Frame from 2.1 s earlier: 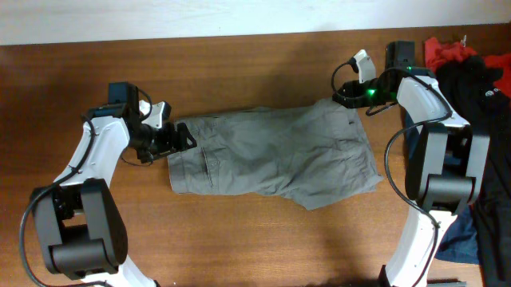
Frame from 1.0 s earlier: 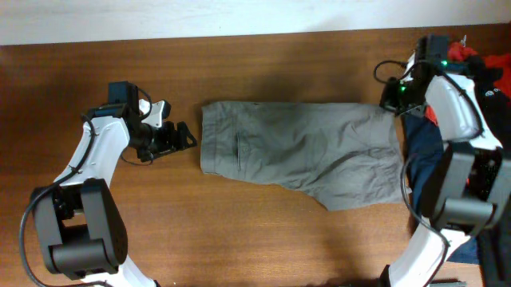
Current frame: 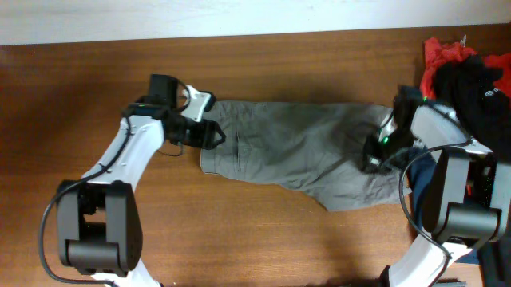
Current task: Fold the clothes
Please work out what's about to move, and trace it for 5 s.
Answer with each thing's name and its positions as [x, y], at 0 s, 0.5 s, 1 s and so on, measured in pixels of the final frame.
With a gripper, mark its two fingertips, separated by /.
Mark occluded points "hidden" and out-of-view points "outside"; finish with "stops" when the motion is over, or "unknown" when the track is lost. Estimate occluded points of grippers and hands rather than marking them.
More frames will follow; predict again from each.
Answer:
grey shorts: [307, 149] [313, 157] [319, 162] [319, 162] [319, 162] [283, 160] [277, 160] [272, 160] [265, 161] stops
robot's left gripper: [209, 134]/[225, 137] [220, 146]/[229, 150] [208, 150]/[208, 150] [189, 150]/[196, 149] [239, 159]/[241, 160] [201, 155]/[201, 155] [193, 156]/[193, 156] [192, 156]/[192, 156] [172, 143]/[174, 142] [219, 136]/[222, 137] [223, 157]/[224, 157]
robot's right gripper: [362, 171]/[364, 172] [377, 194]/[377, 194] [375, 193]/[376, 193] [350, 161]/[355, 163] [346, 159]/[358, 164] [344, 159]/[356, 163] [300, 191]/[311, 189] [324, 221]/[324, 221] [338, 188]/[338, 188] [347, 196]/[347, 196] [370, 201]/[370, 201]

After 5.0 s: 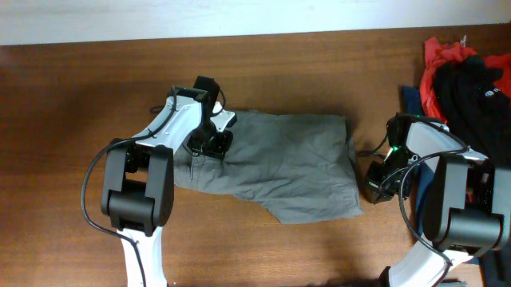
grey shorts: [262, 161] [262, 161] [271, 163] [307, 170] [307, 170] [308, 170] [310, 170] [271, 174] [244, 166] [249, 165] [256, 165]
robot's left gripper: [223, 157]/[224, 157] [228, 157]/[229, 157] [229, 157]/[230, 157] [228, 159]/[228, 159] [173, 130]/[197, 129] [196, 171]/[218, 158] [227, 167]/[233, 164] [190, 162]/[191, 161] [183, 135]/[184, 135] [180, 120]/[182, 120] [245, 138]/[247, 138]
robot's right gripper: [371, 202]/[372, 202] [315, 154]/[315, 154] [337, 187]/[337, 187] [376, 192]/[376, 192] [353, 175]/[358, 176] [314, 170]/[321, 170] [310, 179]/[315, 179] [316, 176]/[318, 176] [315, 157]/[318, 157] [300, 172]/[301, 172] [297, 180]/[298, 180]

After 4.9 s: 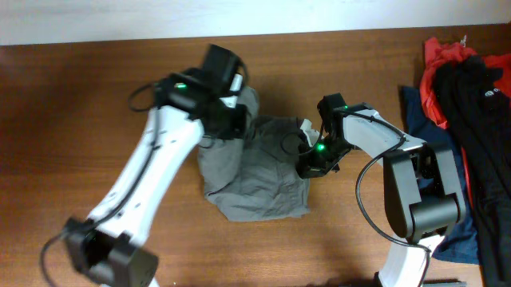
grey shorts: [254, 164] [261, 169] [263, 169] [263, 169] [266, 169] [267, 170] [267, 171] [267, 171] [267, 176] stops
robot's left gripper: [234, 130]/[235, 130] [265, 159]/[282, 162] [225, 101]/[226, 101] [226, 139]/[237, 140] [228, 176]/[240, 177] [229, 176]/[253, 176] [216, 153]/[244, 149] [242, 130]/[249, 132] [212, 134]/[225, 134] [215, 156]/[232, 155] [229, 206]/[236, 204]
robot's right gripper: [295, 177]/[296, 177] [337, 175]/[340, 176] [326, 150]/[329, 151] [290, 164]/[293, 163] [318, 178]/[320, 178] [283, 206]/[286, 205] [306, 219]/[307, 219] [287, 174]/[288, 174] [275, 219]/[275, 219] [289, 159]/[295, 158] [291, 165]/[291, 165]

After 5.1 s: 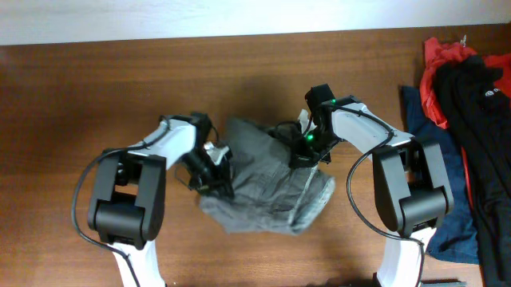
grey shorts: [266, 180] [257, 166] [255, 163] [255, 163] [257, 163] [259, 159] [164, 92] [127, 120] [118, 128] stops
robot's left gripper: [225, 195]/[233, 193] [167, 123]/[187, 116] [191, 169]/[212, 161] [186, 196]/[217, 179] [218, 194]/[233, 167] [241, 172]/[243, 170] [140, 105]/[140, 103] [104, 160]/[99, 129] [91, 126]/[91, 99] [79, 156]/[103, 133] [111, 96]/[165, 119]
robot's right gripper: [292, 167]/[292, 167] [294, 168]/[295, 168] [283, 147]/[294, 146] [282, 153]/[295, 154] [281, 152]/[294, 155] [286, 160]/[296, 162] [329, 131]/[345, 132] [331, 135]/[346, 136] [332, 139]/[347, 139] [331, 136]/[346, 136] [349, 115]/[395, 103]

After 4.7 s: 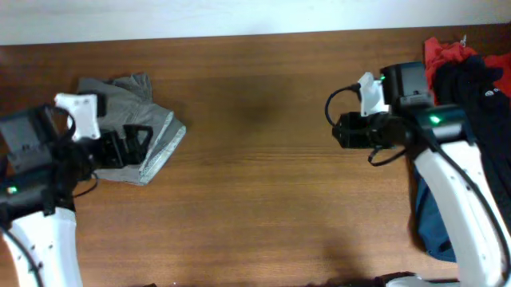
robot's left gripper: [112, 136]/[150, 132] [109, 102]/[164, 125] [110, 105]/[164, 128] [110, 105]/[164, 128] [110, 106]/[164, 128] [112, 112]/[165, 134] [113, 114]/[165, 136] [109, 117]/[163, 138] [120, 134]/[173, 152] [141, 175]/[186, 187] [147, 178]/[190, 190]
robot's right gripper: [333, 132]/[349, 132] [358, 138]/[407, 124] [356, 155]/[403, 142] [385, 148]/[440, 140] [351, 180]/[394, 173] [345, 185]/[384, 178] stops

